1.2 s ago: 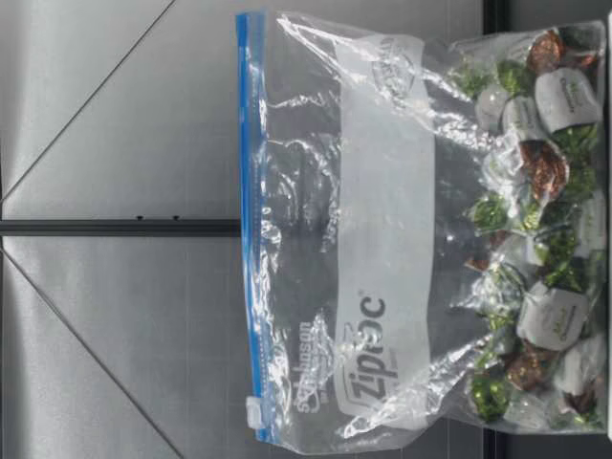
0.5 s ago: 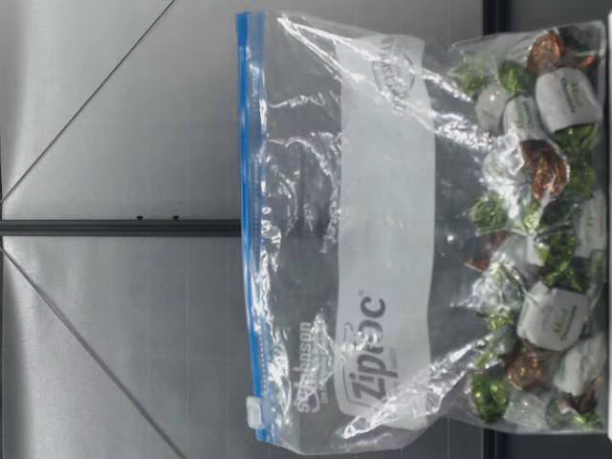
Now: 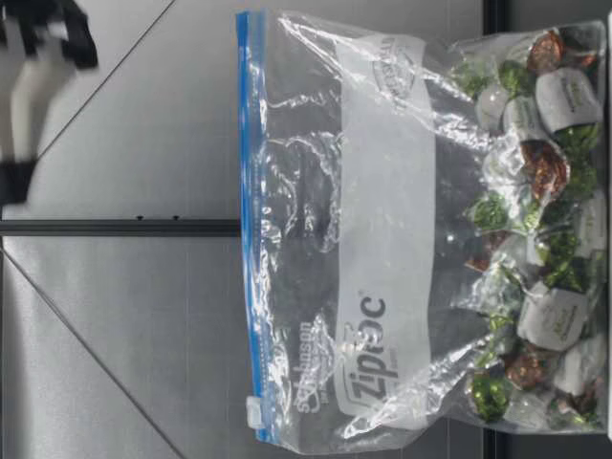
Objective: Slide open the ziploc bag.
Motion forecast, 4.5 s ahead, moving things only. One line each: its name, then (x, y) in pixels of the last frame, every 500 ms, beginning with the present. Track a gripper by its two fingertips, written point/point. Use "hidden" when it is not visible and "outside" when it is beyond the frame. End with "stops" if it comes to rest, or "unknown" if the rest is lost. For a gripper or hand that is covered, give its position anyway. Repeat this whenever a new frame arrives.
clear ziploc bag of candies: (419, 232) (419, 232) (418, 229) (418, 225) (419, 225) (422, 225) (427, 229) (429, 233) (431, 233) (432, 227)
robot's right gripper: outside/(21, 184) (85, 365)/(143, 334) (138, 427)/(194, 387) (208, 434)/(254, 392) (247, 412)/(257, 403) (261, 317)/(263, 315) (283, 164)/(284, 167) (269, 59)/(271, 64) (280, 6)/(282, 11) outside/(291, 8)

